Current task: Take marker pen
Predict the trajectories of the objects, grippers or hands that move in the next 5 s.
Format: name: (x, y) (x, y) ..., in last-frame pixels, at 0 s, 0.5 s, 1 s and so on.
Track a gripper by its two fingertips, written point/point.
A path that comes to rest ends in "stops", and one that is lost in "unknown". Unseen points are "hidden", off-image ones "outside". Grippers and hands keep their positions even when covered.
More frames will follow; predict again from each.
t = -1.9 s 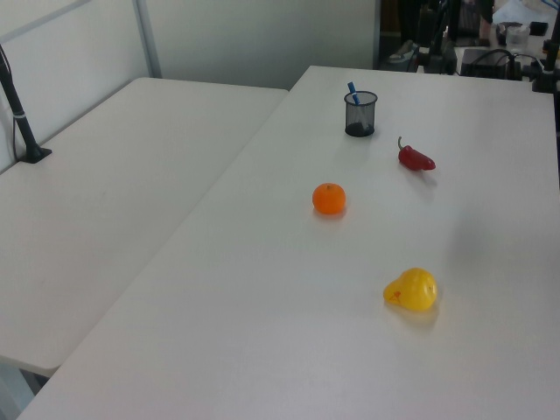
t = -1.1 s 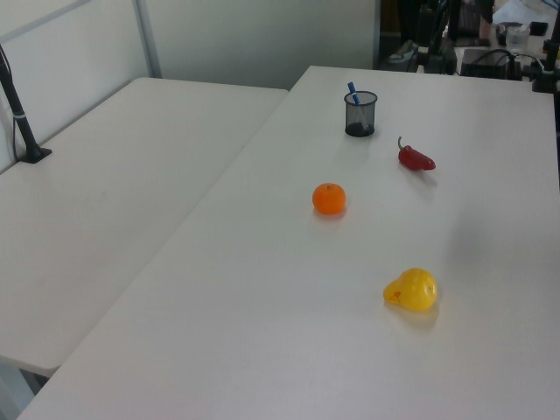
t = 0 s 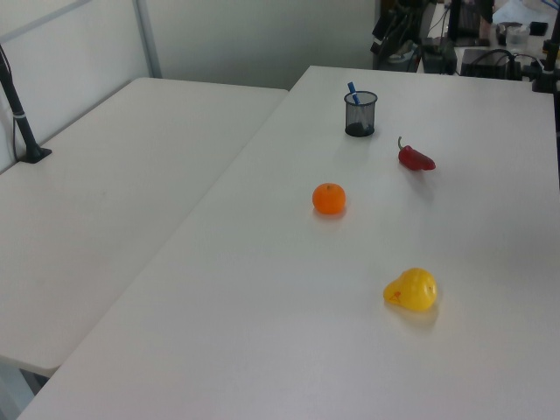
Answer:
blue and white marker pen: (359, 108) (359, 108) (359, 108) (359, 108) (359, 108) (359, 108) (359, 108) (359, 108) (360, 107) (360, 100) (360, 80)
gripper: (393, 40)/(374, 52) (389, 43)/(368, 54) (377, 56)/(357, 66) (374, 60)/(355, 69) (367, 66)/(350, 73) (362, 74)/(346, 81) (360, 79)/(343, 86) (357, 84)/(345, 89) (351, 86)/(347, 88) (350, 77)/(346, 79) (350, 58)/(346, 60)

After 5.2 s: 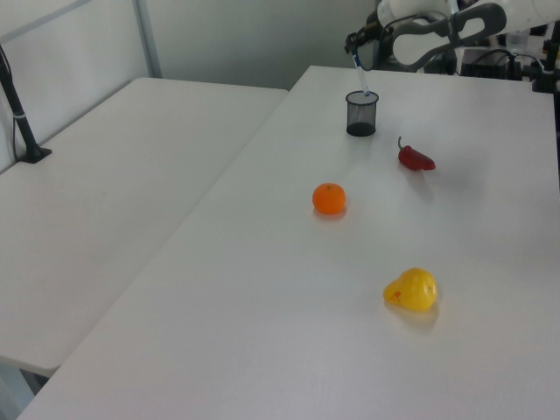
blue and white marker pen: (361, 73) (362, 39) (369, 35) (388, 68) (408, 111) (419, 156) (421, 196) (417, 216) (413, 221) stops
gripper: (351, 48)/(347, 50) (356, 11)/(351, 12) (357, 8)/(352, 8) (366, 51)/(362, 52) (379, 106)/(375, 108) (390, 152)/(387, 155) (391, 189)/(389, 192) (388, 208)/(385, 211) (386, 209)/(382, 215) (389, 203)/(379, 217) (385, 185)/(373, 203)

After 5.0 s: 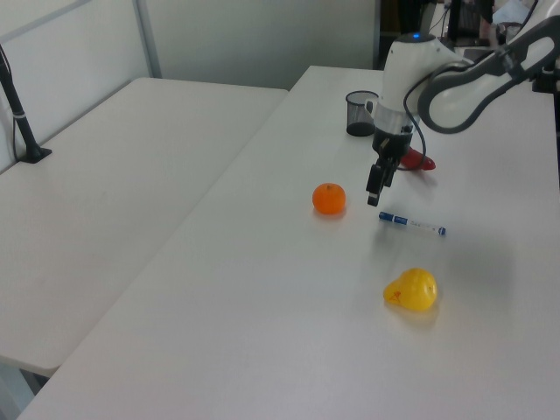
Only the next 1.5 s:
gripper: (386, 184)/(373, 202) (404, 117)/(389, 133) (443, 54)/(426, 68) (442, 47)/(425, 61)

